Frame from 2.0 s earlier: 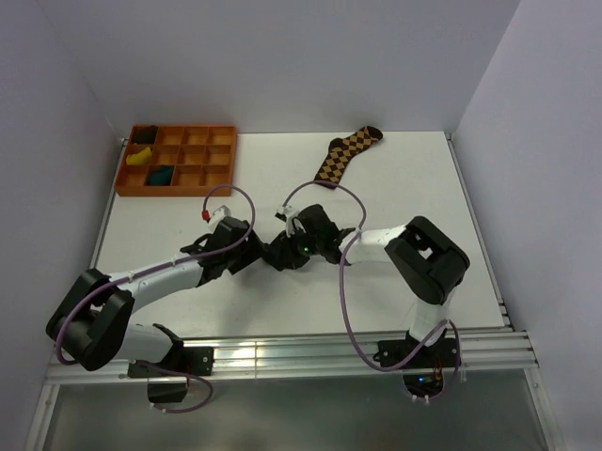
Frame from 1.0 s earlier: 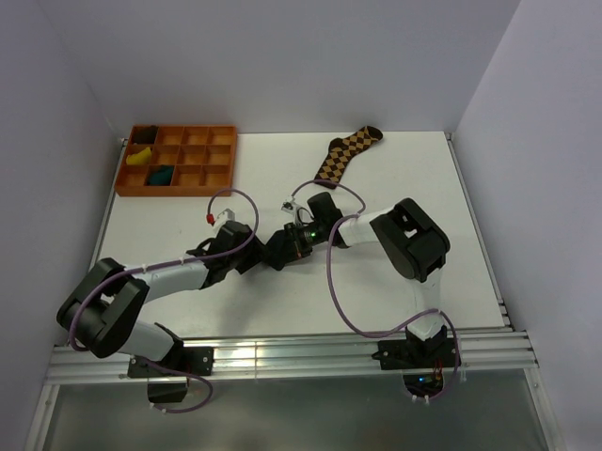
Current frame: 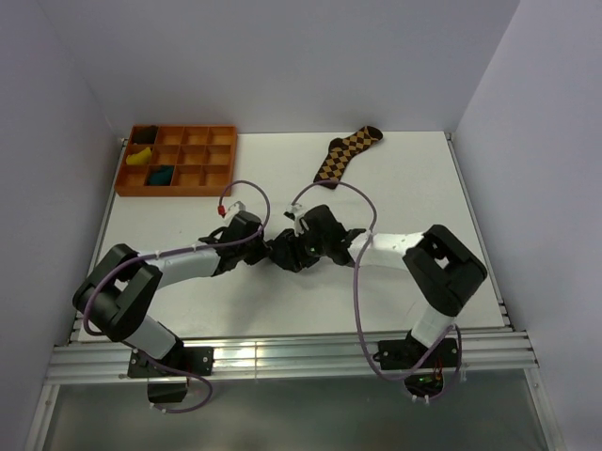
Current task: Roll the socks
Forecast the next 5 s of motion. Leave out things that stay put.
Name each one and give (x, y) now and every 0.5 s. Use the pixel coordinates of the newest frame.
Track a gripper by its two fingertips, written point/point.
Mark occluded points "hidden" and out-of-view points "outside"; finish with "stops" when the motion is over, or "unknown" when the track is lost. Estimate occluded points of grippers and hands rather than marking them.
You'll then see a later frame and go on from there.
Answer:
robot's left gripper: (271, 251)/(272, 250) (272, 251)/(272, 250) (273, 251)/(274, 251) (272, 251)/(273, 250) (254, 259)/(272, 248) (250, 258)/(266, 246) (253, 251)/(267, 240) (255, 249)/(265, 241) (258, 248)/(262, 244) stops
robot's right gripper: (282, 267)/(293, 260) (276, 267)/(290, 252) (276, 272)/(287, 256) (282, 263)/(282, 263) (280, 260)/(280, 260) (279, 259)/(279, 259) (278, 261)/(278, 261) (277, 262)/(277, 262) (277, 262)/(277, 262) (283, 264)/(292, 257) (268, 265)/(279, 249)

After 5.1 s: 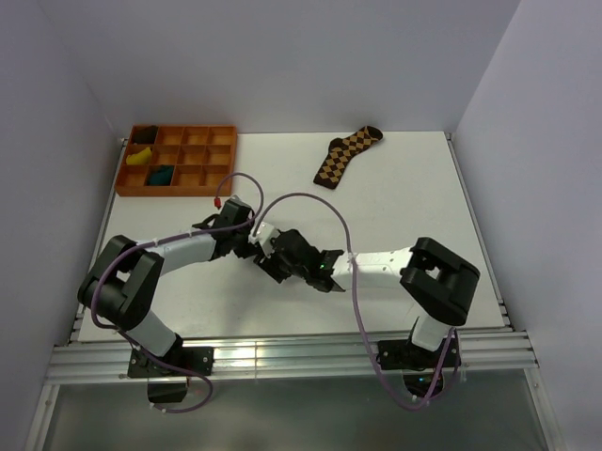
robot's left gripper: (261, 250)/(266, 247) (261, 250)/(266, 248) (250, 253)/(268, 242) (242, 252)/(258, 240) (250, 254)/(263, 244) (255, 254)/(264, 246) (263, 250)/(268, 247) (262, 251)/(267, 248) (261, 251)/(267, 249) (262, 252)/(268, 249) (252, 253)/(272, 242)
robot's right gripper: (267, 267)/(278, 251) (273, 262)/(274, 261) (272, 256)/(272, 256) (272, 256)/(272, 256) (275, 259)/(275, 259) (274, 258)/(274, 258) (278, 259)/(283, 257) (271, 262)/(284, 246) (267, 269)/(278, 252) (268, 269)/(275, 258) (273, 258)/(273, 258)

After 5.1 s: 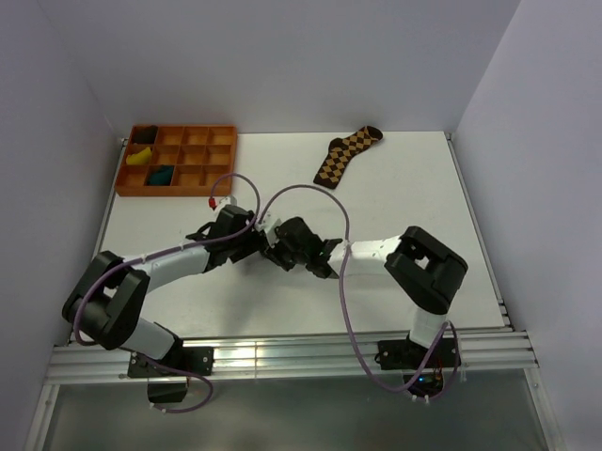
robot's left gripper: (251, 251)/(270, 240) (245, 252)/(262, 240) (255, 256)/(270, 245) (266, 249)/(267, 248) (267, 249)/(268, 248) (267, 249)/(268, 248) (266, 249)/(268, 248) (251, 252)/(272, 239) (247, 254)/(265, 241) (254, 257)/(269, 244) (263, 255)/(278, 242)
robot's right gripper: (275, 256)/(275, 256) (278, 254)/(278, 254) (278, 257)/(278, 257) (278, 257)/(278, 256) (275, 262)/(286, 252) (274, 265)/(286, 250) (281, 262)/(281, 261) stops

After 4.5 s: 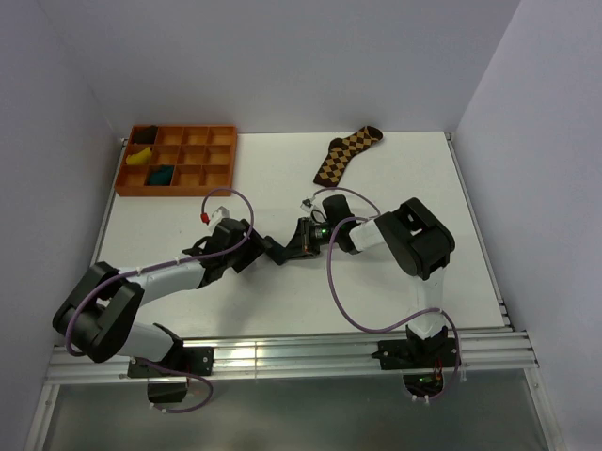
dark navy sock: (275, 251) (275, 252) (276, 254) (276, 253) (276, 252) (280, 248) (283, 246) (278, 247) (274, 247) (230, 208) (183, 165)
robot's left gripper: (254, 257)/(270, 244) (264, 255)/(278, 242) (267, 253)/(281, 241) (267, 254)/(280, 241) (269, 252)/(279, 242) (274, 245)/(282, 239) (275, 242)/(284, 237) (266, 242)/(283, 237) (265, 240)/(276, 238) (217, 214)/(227, 212) (177, 155)/(188, 157)
robot's right gripper: (281, 256)/(282, 257) (279, 257)/(280, 258) (279, 257)/(280, 258) (279, 255)/(280, 257) (279, 255)/(280, 256) (282, 250)/(284, 253) (304, 248)/(312, 250) (323, 248)/(332, 249) (331, 246)/(340, 246) (344, 233)/(356, 230) (345, 234)/(362, 227)

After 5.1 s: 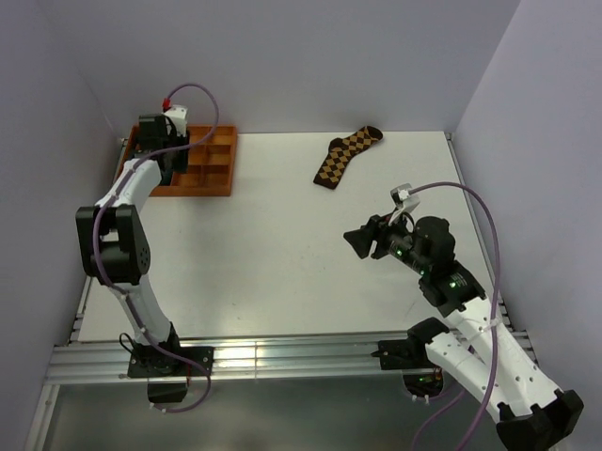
dark navy sock: (181, 165) (183, 171) (187, 175) stops
robot's left gripper: (177, 156)/(187, 158) (182, 165)/(190, 169) (187, 167)/(195, 172) (187, 172)/(194, 177) (189, 176)/(195, 181) (189, 176)/(195, 182) (186, 171)/(198, 182) (182, 164)/(196, 176) (161, 140)/(181, 149) (103, 115)/(139, 106) (53, 156)/(92, 132)
robot's right gripper: (345, 234)/(362, 227) (341, 233)/(361, 225) (341, 228)/(361, 220) (340, 230)/(361, 222) (340, 227)/(361, 219) (340, 228)/(360, 220) (340, 228)/(360, 220) (338, 229)/(358, 221) (342, 228)/(362, 219) (366, 219)/(391, 211) (399, 216)/(436, 214)

